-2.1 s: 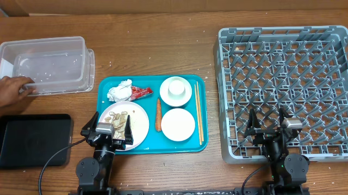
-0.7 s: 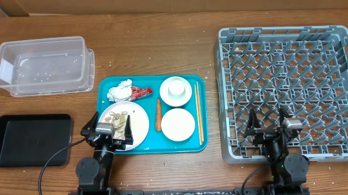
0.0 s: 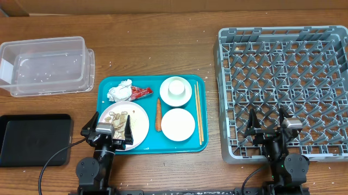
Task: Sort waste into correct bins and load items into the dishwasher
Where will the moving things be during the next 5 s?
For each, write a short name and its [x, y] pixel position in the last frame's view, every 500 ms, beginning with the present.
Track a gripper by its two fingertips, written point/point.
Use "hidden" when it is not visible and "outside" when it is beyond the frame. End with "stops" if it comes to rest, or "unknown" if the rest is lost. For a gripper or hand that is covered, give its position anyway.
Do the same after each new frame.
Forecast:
robot's left gripper: [99, 112]/[128, 115] [99, 112]/[128, 115] [99, 112]/[128, 115] [99, 112]/[128, 115] [99, 112]/[128, 115] [99, 112]/[128, 115] [106, 110]/[134, 116] [115, 113]/[141, 121] [123, 82]/[146, 87] [135, 99]/[161, 98] [131, 107]/[155, 97]

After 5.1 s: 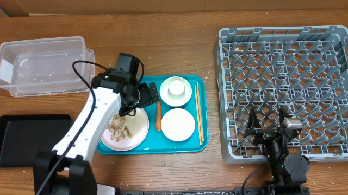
large white plate: [123, 126] [123, 126] [123, 126] [123, 126] [123, 126] [123, 126] [124, 125] [122, 124] [119, 120] [118, 117] [112, 116]
rice and peanut scraps: [121, 125] [121, 125] [121, 125] [121, 125] [121, 125] [121, 125] [122, 125] [120, 124] [117, 122] [114, 120] [108, 121]
robot's left gripper: [133, 109]/[157, 98] [132, 113]/[153, 103] [137, 117]/[156, 108] [139, 114]/[156, 105] [135, 113]/[150, 103] [138, 113]/[151, 107] [143, 113]/[149, 110] [144, 111]/[144, 111] [142, 111]/[142, 111] [141, 103]/[141, 103] [137, 107]/[137, 107]

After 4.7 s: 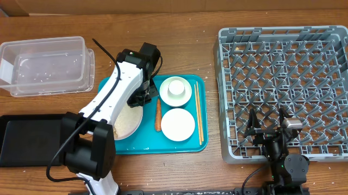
large white plate: [117, 116] [109, 116] [87, 114] [61, 115] [39, 116] [34, 119] [39, 116] [35, 117] [31, 117] [28, 116] [34, 114]
rice and peanut scraps: [113, 120] [104, 121] [81, 122] [54, 125] [33, 126] [31, 128] [39, 128] [39, 138] stops
robot's left gripper: [141, 104]/[141, 104] [133, 105]/[133, 105] [112, 99]/[112, 99] [80, 99]/[80, 98] [53, 97]/[53, 97] [44, 97]/[44, 96] [41, 93]/[41, 93] [30, 97]/[30, 97] [18, 102]/[18, 101] [10, 103]/[10, 103] [13, 103]/[13, 103]

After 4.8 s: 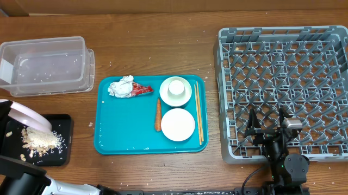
large white plate: [26, 115] [45, 111] [64, 107] [94, 111] [110, 118] [122, 124] stops
robot's left gripper: [11, 102]/[11, 102] [17, 104]/[17, 104] [45, 89]/[45, 89] [122, 94]/[122, 94] [150, 109]/[150, 109] [145, 117]/[147, 116] [143, 111]/[149, 110] [121, 79]/[143, 72] [112, 87]/[131, 79] [116, 88]/[132, 79] [124, 82]/[124, 82]

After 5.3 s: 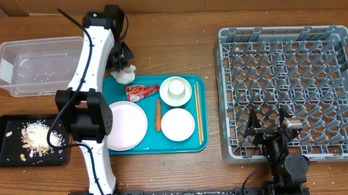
crumpled white napkin: [123, 74] [79, 43] [65, 60] [51, 77] stops
red wrapper: [141, 93] [141, 93] [141, 93] [141, 93] [141, 93] [141, 93] [141, 92] [141, 90] [141, 85] [135, 46] [61, 39]
robot's left gripper: [119, 68]/[119, 68] [64, 39]/[64, 39] [26, 68]/[47, 48] [96, 61]/[123, 53] [111, 80]/[132, 77] [119, 84]/[139, 89] [122, 85]/[139, 91] [128, 89]/[133, 90] [128, 86]/[128, 86] [120, 51]/[120, 51] [58, 54]/[58, 54]

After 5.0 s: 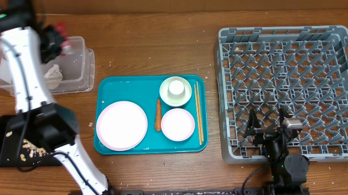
red wrapper: [61, 39] [64, 53] [67, 67] stops
robot's left gripper: [58, 54]/[58, 54] [36, 73]/[41, 56] [52, 64]/[60, 45] [91, 60]/[111, 46] [119, 64]/[142, 56] [116, 77]/[144, 68] [70, 82]/[93, 62] [68, 79]/[90, 59] stops
robot's right gripper: [252, 110]/[279, 109] [252, 110]/[279, 109] [252, 110]/[279, 109] [252, 110]/[279, 109] [252, 110]/[279, 109] [252, 110]/[279, 109] [252, 110]/[279, 109] [245, 117]/[270, 102] [255, 124]/[277, 103] [243, 73]/[268, 58] [180, 69]/[205, 59]

